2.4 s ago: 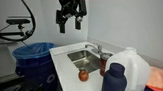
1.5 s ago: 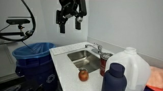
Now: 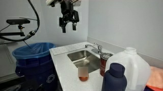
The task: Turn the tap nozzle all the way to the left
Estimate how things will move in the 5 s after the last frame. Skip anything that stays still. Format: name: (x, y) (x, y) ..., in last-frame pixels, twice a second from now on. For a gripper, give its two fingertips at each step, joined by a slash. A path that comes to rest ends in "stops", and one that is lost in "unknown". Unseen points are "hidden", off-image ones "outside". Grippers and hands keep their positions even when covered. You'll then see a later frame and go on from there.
gripper: (74, 30)/(65, 33) (75, 30)/(66, 33) (81, 33)/(73, 33) (85, 37)/(79, 36) (88, 41)/(83, 39) (88, 41)/(83, 40) (91, 42)/(85, 41) (92, 44)/(86, 43) (91, 47)/(85, 45) (89, 49)/(84, 46) (88, 48)/(82, 45)

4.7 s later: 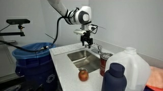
chrome tap spout: (92, 47) (91, 46) (90, 45) (91, 44) (92, 44) stops
gripper: (89, 49)/(84, 46) (86, 47)/(80, 45) (82, 46)/(77, 44) (83, 43)/(78, 42) (86, 41)/(80, 41) (87, 40)/(82, 41) (88, 40)/(83, 40) (88, 40)/(83, 40) (87, 40)/(83, 40) (85, 40)/(81, 40) (86, 39)/(81, 40)

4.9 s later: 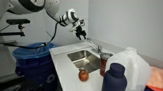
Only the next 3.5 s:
gripper: (85, 39)/(81, 40) (86, 38)/(82, 39) (88, 36)/(83, 37) (89, 36)/(84, 37) (89, 36)/(84, 37) (90, 33)/(86, 34) stops

